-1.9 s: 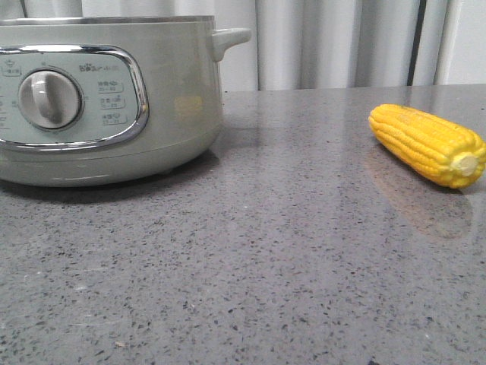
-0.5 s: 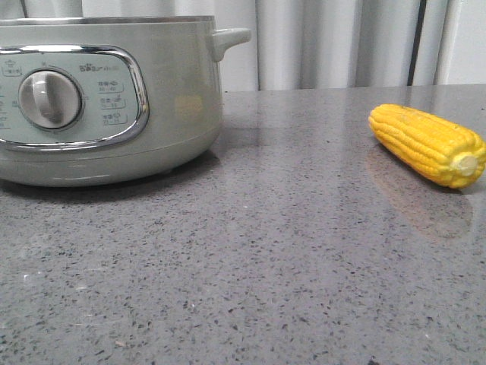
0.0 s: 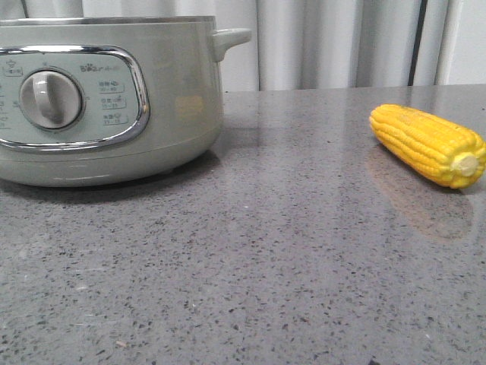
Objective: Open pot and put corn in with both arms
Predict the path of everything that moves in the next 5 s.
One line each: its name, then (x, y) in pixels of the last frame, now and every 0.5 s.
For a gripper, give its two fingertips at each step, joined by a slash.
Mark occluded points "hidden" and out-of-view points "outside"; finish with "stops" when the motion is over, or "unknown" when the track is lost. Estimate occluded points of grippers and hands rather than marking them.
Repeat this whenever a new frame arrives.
right gripper: outside outside (387, 86)/(445, 87) (393, 140)/(449, 132) outside outside (133, 14)/(163, 0) outside outside outside outside

